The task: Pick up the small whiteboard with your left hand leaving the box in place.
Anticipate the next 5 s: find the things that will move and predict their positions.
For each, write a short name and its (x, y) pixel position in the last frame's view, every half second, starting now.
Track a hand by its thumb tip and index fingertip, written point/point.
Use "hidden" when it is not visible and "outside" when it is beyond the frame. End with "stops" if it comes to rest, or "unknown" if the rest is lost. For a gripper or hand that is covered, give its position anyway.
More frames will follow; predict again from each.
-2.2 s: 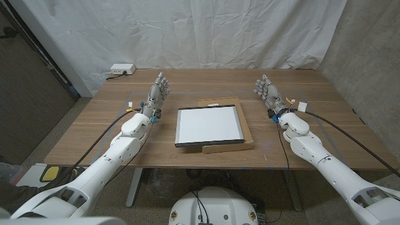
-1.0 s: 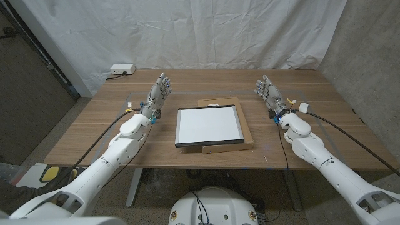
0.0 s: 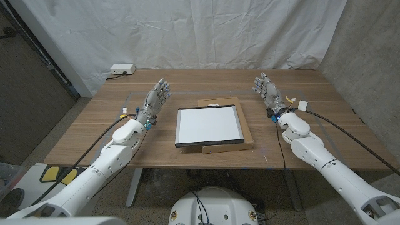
left robot hand: (162, 79)/(166, 82) (162, 81)/(165, 84) (162, 84)/(164, 86) (160, 86)/(163, 87) (159, 89)/(162, 89) (159, 92)/(162, 92) (159, 96)/(164, 95) (159, 99)/(165, 98) (158, 103)/(166, 101) (155, 106)/(165, 104) (152, 108)/(162, 106)

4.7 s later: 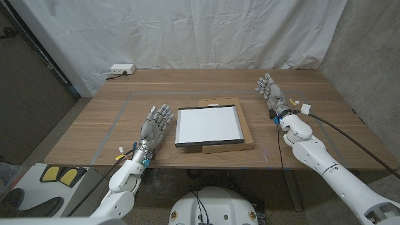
left robot hand: (154, 107)/(164, 105) (152, 109)/(161, 107) (154, 111)/(158, 107) (156, 113)/(156, 106) (158, 114)/(156, 106) (160, 116)/(156, 107) (164, 120)/(158, 108) (168, 123)/(160, 109) (173, 125)/(162, 109) (176, 127)/(164, 110) (177, 130)/(165, 112)
right robot hand: (266, 74)/(260, 78) (266, 73)/(259, 78) (265, 73)/(258, 78) (265, 74)/(258, 78) (265, 73)/(258, 78) (264, 72)/(257, 77) (263, 71)/(256, 76) (262, 70)/(255, 75) (261, 69)/(254, 74) (260, 68)/(253, 73) (258, 67)/(252, 72)

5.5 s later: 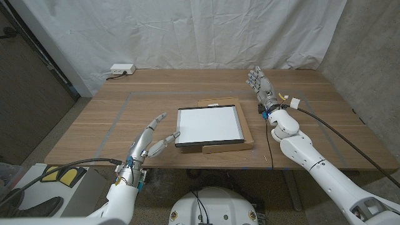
left robot hand: (179, 133)/(166, 113) (181, 136)/(167, 114) (183, 139)/(169, 116) (186, 142)/(171, 116) (187, 144)/(173, 117) (189, 147)/(176, 118) (189, 149)/(179, 119) stops

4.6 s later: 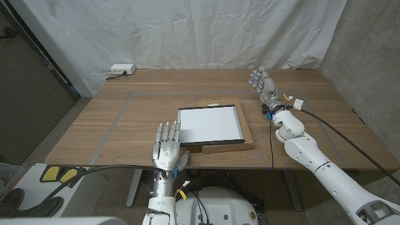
left robot hand: (188, 151)/(179, 120) (190, 150)/(181, 121) (190, 149)/(182, 121) (190, 149)/(183, 121) (189, 148)/(184, 121) (189, 147)/(184, 120) (188, 146)/(185, 121) (187, 142)/(186, 121) (186, 140)/(186, 121) (186, 138)/(187, 122) (185, 137)/(186, 123)

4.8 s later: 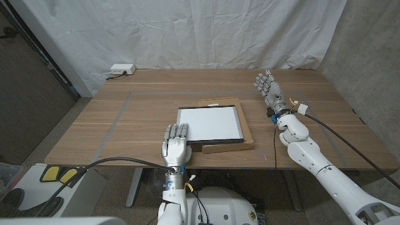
small whiteboard with black edges: (208, 124) (207, 124) (206, 123) (206, 122) (204, 120) (203, 119) (201, 117) (199, 113) (197, 109) (195, 104) (193, 99)
left robot hand: (186, 137)/(187, 123) (185, 136)/(186, 122) (184, 135)/(184, 122) (182, 134)/(183, 121) (181, 131)/(182, 118) (180, 128)/(181, 115) (178, 124)/(179, 113) (176, 120)/(177, 109) (173, 116)/(174, 104) (171, 112)/(172, 100) (168, 106)/(170, 94)

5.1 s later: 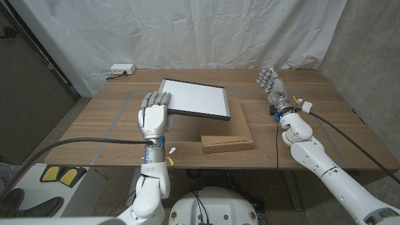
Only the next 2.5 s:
small whiteboard with black edges: (193, 98) (192, 92) (190, 85) (188, 80) (189, 77) (189, 75)
left robot hand: (168, 105)/(169, 93) (167, 98)/(168, 87) (165, 91)/(166, 79) (163, 85)/(164, 73) (163, 81)/(164, 69) (162, 78)/(164, 66)

